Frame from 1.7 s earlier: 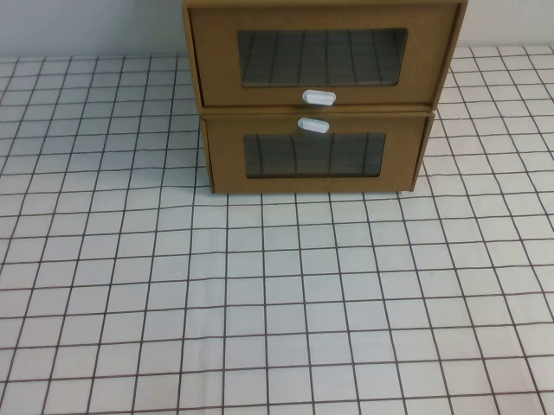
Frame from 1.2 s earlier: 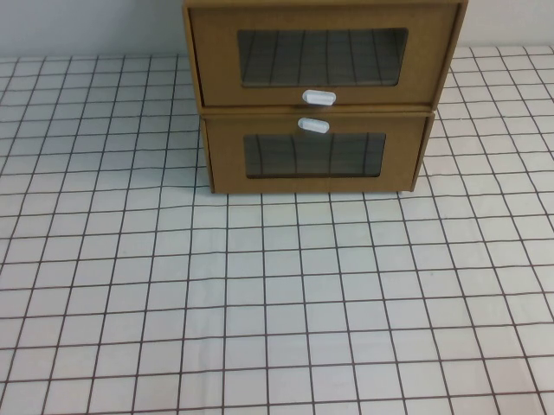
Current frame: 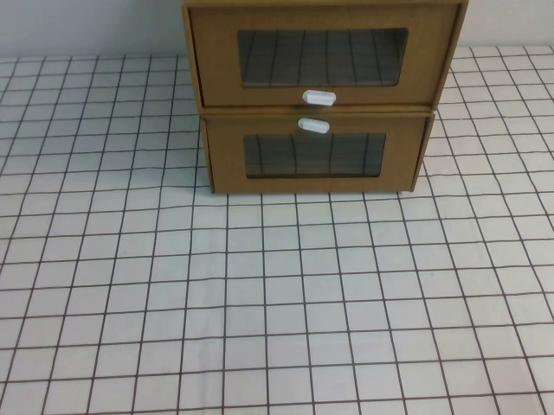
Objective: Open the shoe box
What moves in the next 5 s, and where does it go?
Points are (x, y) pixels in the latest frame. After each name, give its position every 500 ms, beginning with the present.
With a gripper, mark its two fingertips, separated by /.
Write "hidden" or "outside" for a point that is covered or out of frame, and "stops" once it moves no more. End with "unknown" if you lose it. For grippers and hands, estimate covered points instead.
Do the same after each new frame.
right gripper: outside outside outside outside outside outside outside outside outside (413, 157)/(379, 209) (327, 129)/(306, 176)

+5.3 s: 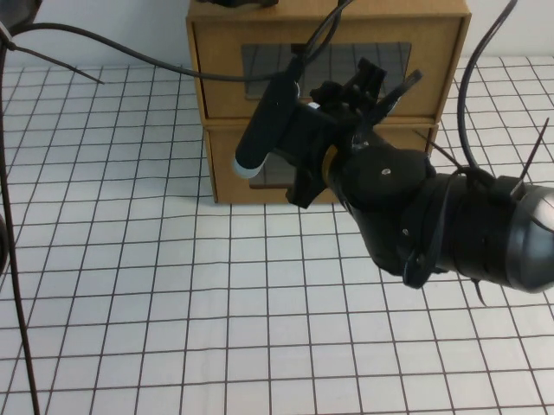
brown cardboard shoe box drawer: (327, 68) (327, 68) (327, 68) (326, 67) (326, 69) (328, 75) (329, 81) (335, 99) (343, 124) (341, 130) (332, 132)
right gripper: (315, 94)/(298, 141) (332, 96)/(318, 135) (320, 102)/(316, 124) (317, 100)/(315, 114) (317, 104)/(315, 117) (319, 115)/(317, 128) (320, 126)/(319, 139) (324, 164)/(323, 178) (330, 220)/(328, 234) (338, 232)/(332, 256) (390, 197)/(372, 238)

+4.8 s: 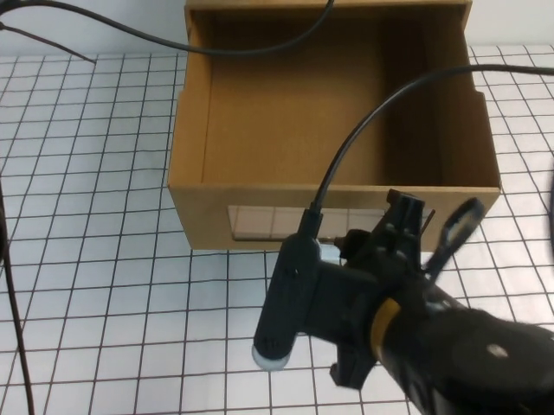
right gripper: (341, 239)/(329, 278) (463, 134)/(435, 177) outside outside outside outside outside outside outside outside outside

